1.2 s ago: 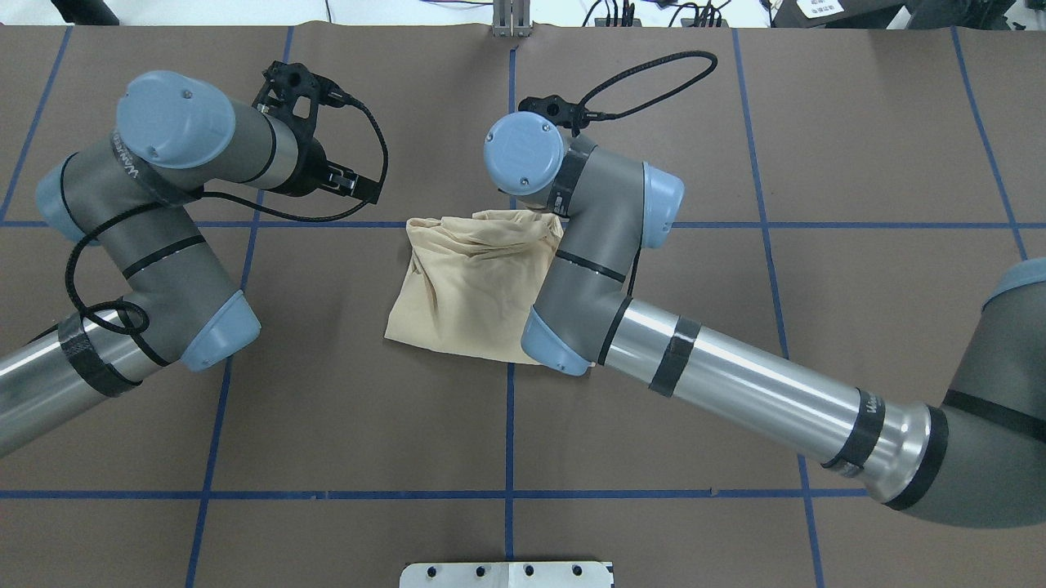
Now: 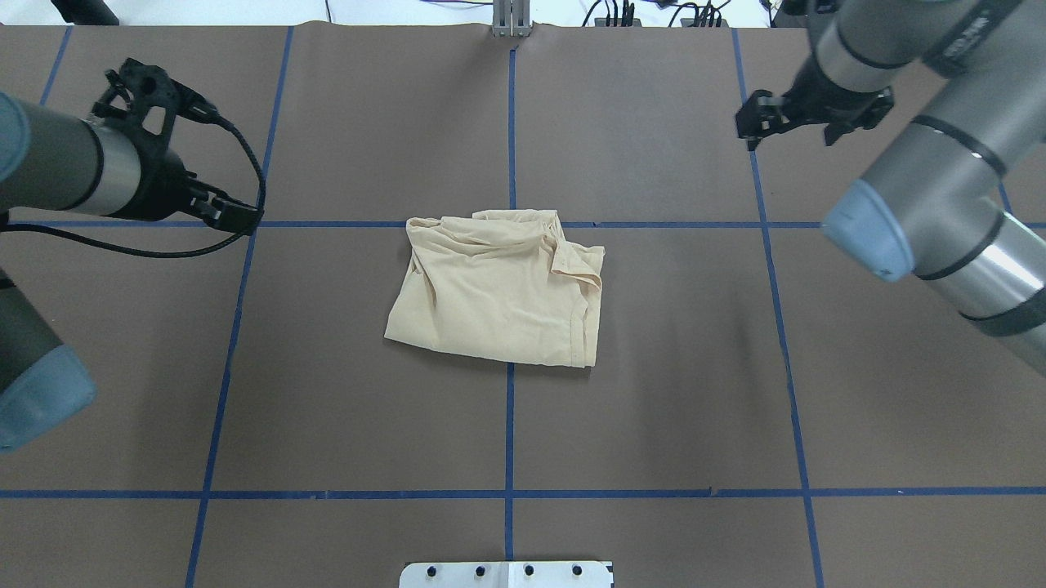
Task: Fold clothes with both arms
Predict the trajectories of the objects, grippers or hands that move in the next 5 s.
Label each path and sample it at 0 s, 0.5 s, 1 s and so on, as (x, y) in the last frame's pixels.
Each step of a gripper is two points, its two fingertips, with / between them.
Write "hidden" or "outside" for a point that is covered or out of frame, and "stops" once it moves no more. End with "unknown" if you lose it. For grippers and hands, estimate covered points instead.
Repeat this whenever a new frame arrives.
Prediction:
robot's left gripper: (198, 182)/(260, 216) outside/(27, 185) outside outside outside outside outside outside stops
robot's right gripper: (755, 147)/(826, 141) outside outside outside outside stops

